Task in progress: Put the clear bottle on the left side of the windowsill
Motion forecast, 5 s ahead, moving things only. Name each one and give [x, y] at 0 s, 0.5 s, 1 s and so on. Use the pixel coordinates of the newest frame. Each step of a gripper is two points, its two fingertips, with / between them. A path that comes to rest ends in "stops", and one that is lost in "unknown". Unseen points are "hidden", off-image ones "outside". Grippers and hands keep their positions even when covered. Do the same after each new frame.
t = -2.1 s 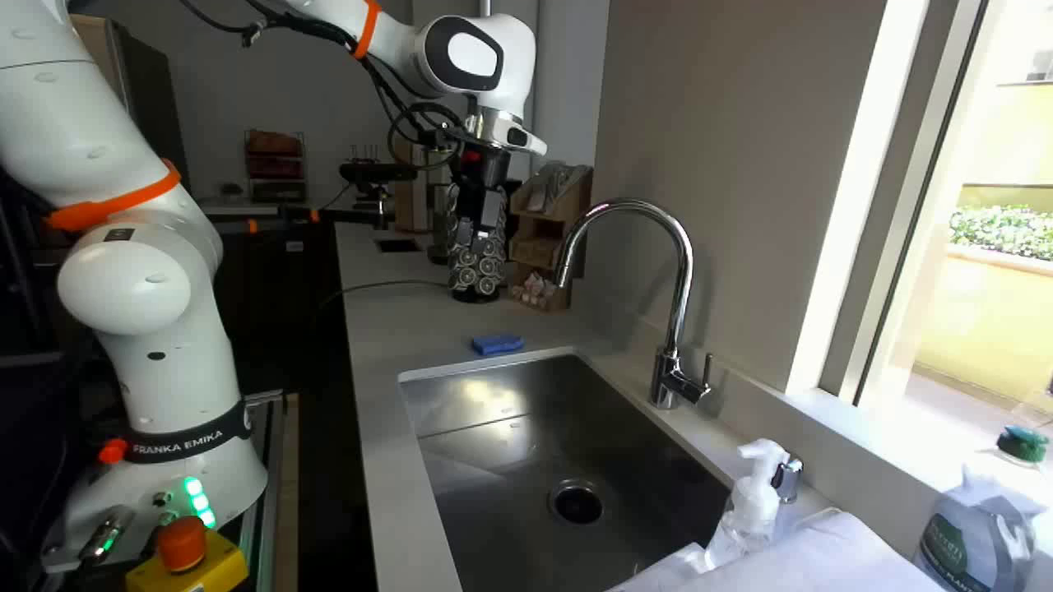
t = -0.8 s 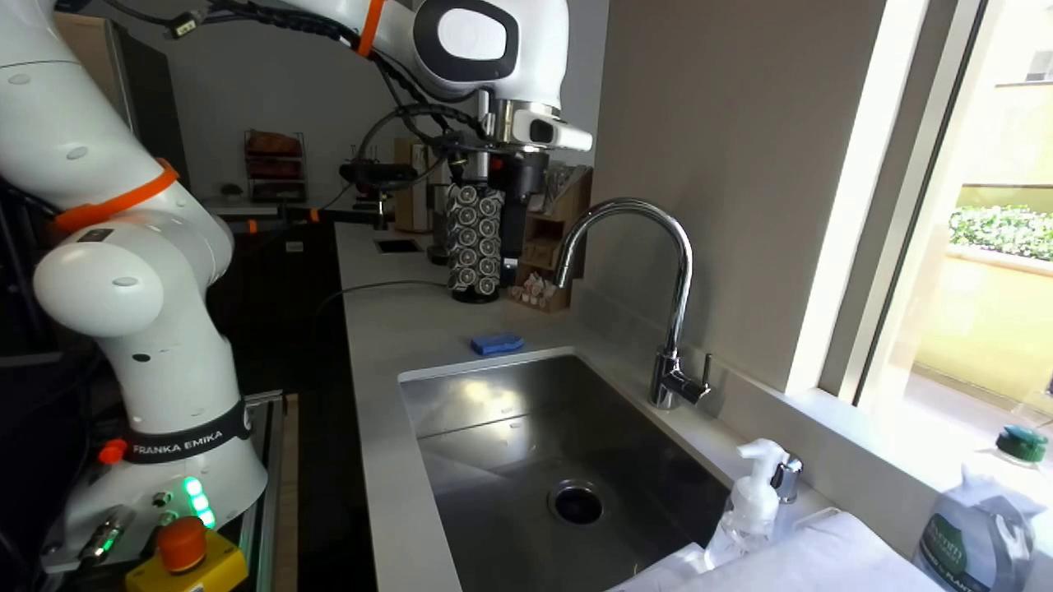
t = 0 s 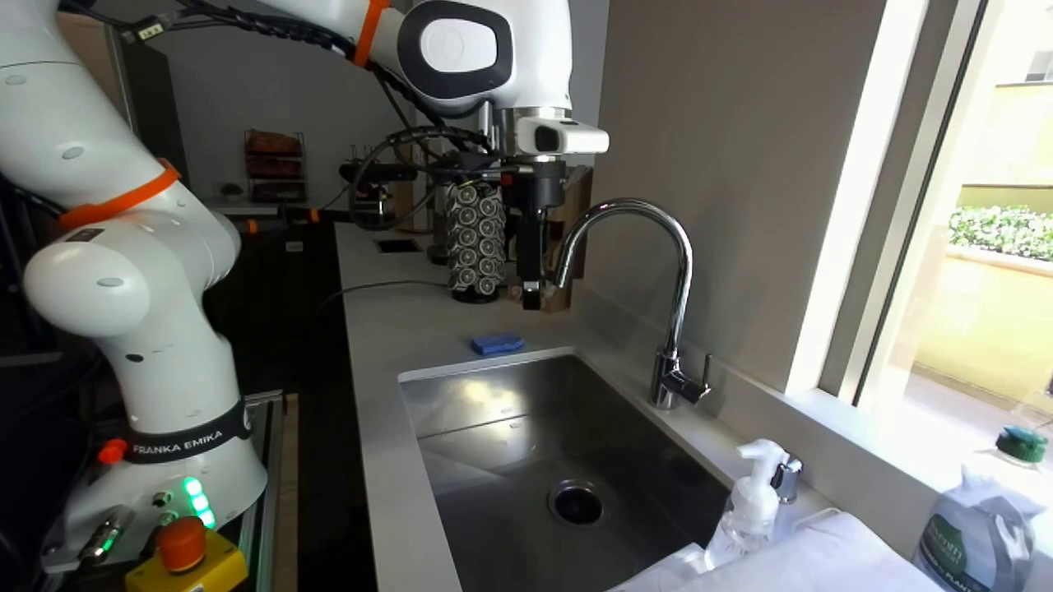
gripper: [534, 309]/[538, 288] [578, 347]/[588, 320] [628, 394]/[628, 357] [641, 408]/[640, 368] [659, 424]/[648, 380] [700, 457]/[671, 402] [738, 473]/[695, 415] [762, 486]/[712, 427] [783, 488]/[726, 429] [796, 488]/[734, 430] [793, 482]/[751, 446]

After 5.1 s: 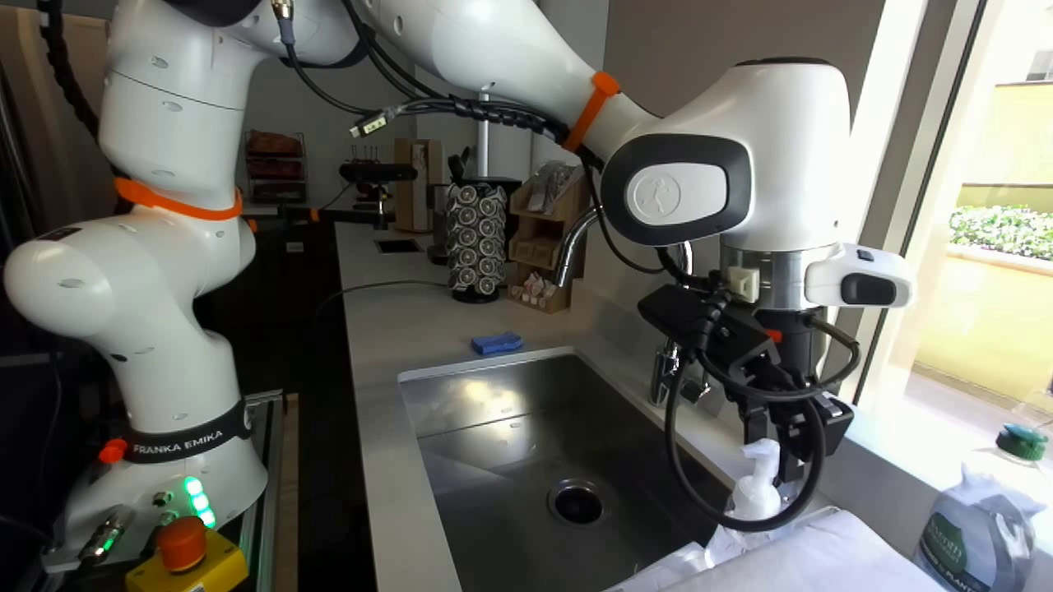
clear pump bottle: [745, 515] [745, 515] [748, 513] [768, 502] [788, 492] [809, 462] [829, 433] [861, 414] [885, 395] [891, 384] [889, 385]
gripper: [790, 480]/[755, 450] [806, 483]/[751, 438] [784, 477]/[762, 458] [785, 477]/[763, 459] [826, 446]/[801, 429] [864, 368]/[837, 357] [870, 360]/[842, 350] [896, 347]/[864, 339] [921, 323]/[887, 319] stops

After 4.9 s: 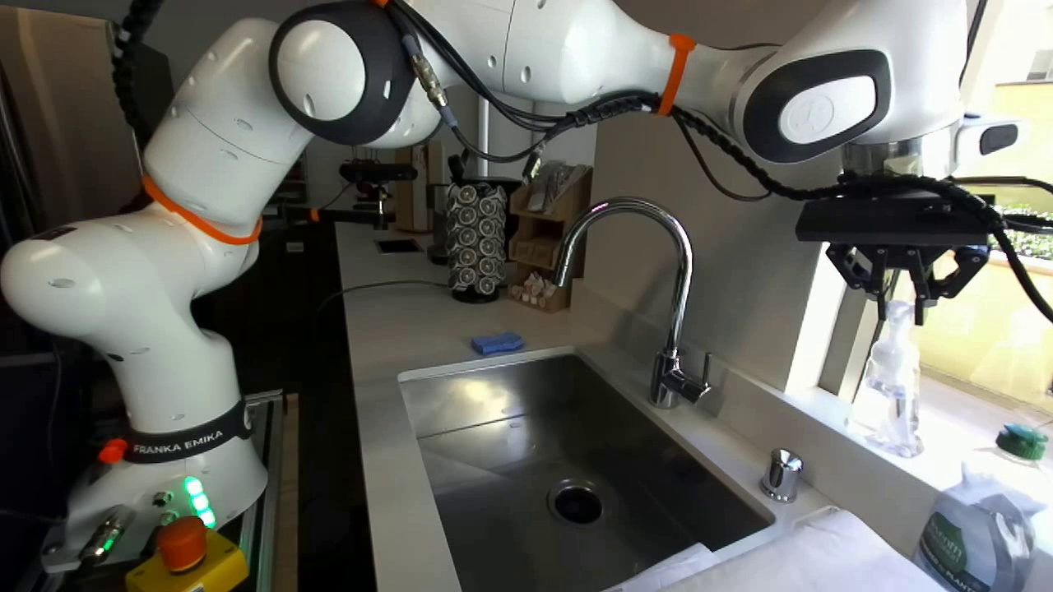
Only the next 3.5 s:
gripper: [920, 323]/[889, 320] [916, 325]/[886, 320] [914, 330]/[884, 326] [909, 329]/[881, 324] [933, 325]/[865, 316] [946, 322]/[858, 310] [937, 312]/[852, 299] [934, 298]/[848, 285]

